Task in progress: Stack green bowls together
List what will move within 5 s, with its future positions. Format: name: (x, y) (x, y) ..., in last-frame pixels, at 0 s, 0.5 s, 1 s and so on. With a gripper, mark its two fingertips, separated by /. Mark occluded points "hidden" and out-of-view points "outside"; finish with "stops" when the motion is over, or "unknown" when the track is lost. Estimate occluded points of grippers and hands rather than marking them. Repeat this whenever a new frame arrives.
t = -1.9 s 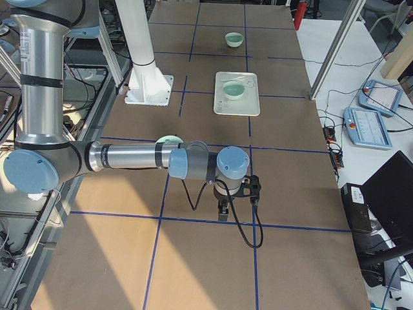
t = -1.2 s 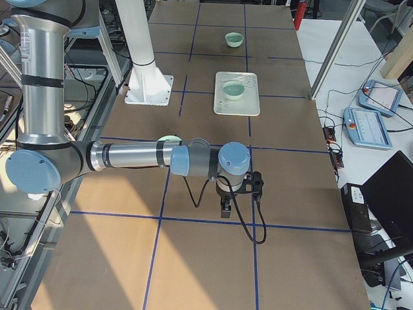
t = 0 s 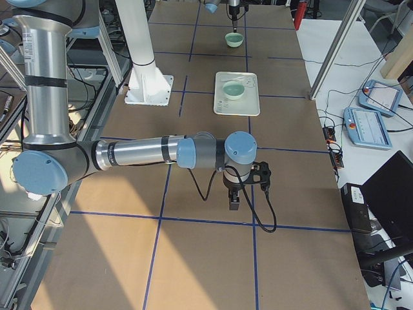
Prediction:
green bowl: (234, 39) (235, 40) (236, 39) (241, 33) (245, 30) (246, 37) (246, 44) (245, 51) (241, 58) (238, 65) (236, 71)
robot's left gripper: (234, 28)/(234, 33) (234, 34)/(235, 39) (234, 38)/(234, 38) (236, 30)/(236, 30) (244, 25)/(244, 26) (245, 30)/(245, 30) (242, 40)/(242, 40) (238, 48)/(239, 48) (236, 51)/(236, 51) (232, 60)/(232, 61) (230, 70)/(231, 70)
robot's right gripper: (232, 182)/(233, 205) (233, 180)/(233, 203) (233, 179)/(234, 202) (234, 175)/(234, 198) (239, 167)/(239, 188) (240, 162)/(240, 181) (240, 165)/(239, 183) (236, 166)/(235, 183) (234, 171)/(233, 180) (234, 171)/(234, 172) (242, 162)/(242, 163)

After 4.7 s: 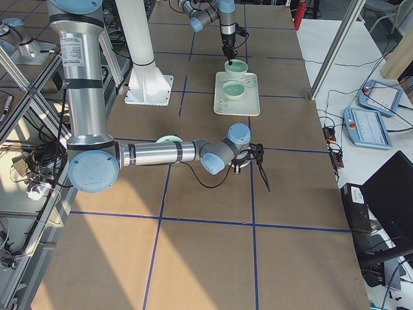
green bowl: (236, 68) (236, 74) (237, 80) (235, 84) (234, 88) stops
green bowl: (237, 158) hidden hidden hidden hidden hidden hidden (239, 79) (237, 81) (235, 85) (234, 87)
robot's left gripper: (230, 65)/(231, 66) (231, 72)/(232, 72) (231, 77)/(232, 77) (228, 79)/(230, 81) (229, 69)/(235, 74) (238, 48)/(244, 54) (249, 28)/(252, 35) (253, 20)/(254, 27) stops
robot's right gripper: (237, 167)/(237, 168) (245, 159)/(245, 160) (247, 157)/(247, 158) (248, 155)/(248, 156) (251, 149)/(251, 150) (255, 123)/(255, 124) (252, 103)/(252, 104) (242, 88)/(242, 89) (235, 90)/(235, 90) (234, 91)/(234, 92) (235, 86)/(235, 95)

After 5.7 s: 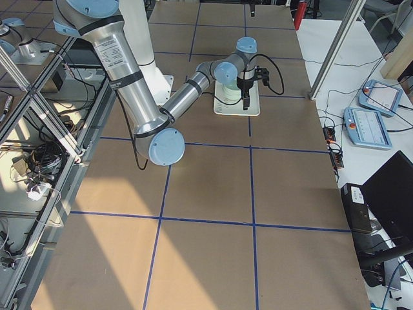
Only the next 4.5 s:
robot's left gripper: (252, 11)/(252, 18) outside/(245, 6) outside/(238, 4) outside/(234, 4) outside/(232, 3) outside/(229, 0) stops
robot's right gripper: (243, 97)/(245, 110) (244, 129)/(250, 144) (241, 169)/(247, 189) (238, 186)/(242, 208) (234, 192)/(237, 214) (232, 196)/(233, 219) stops

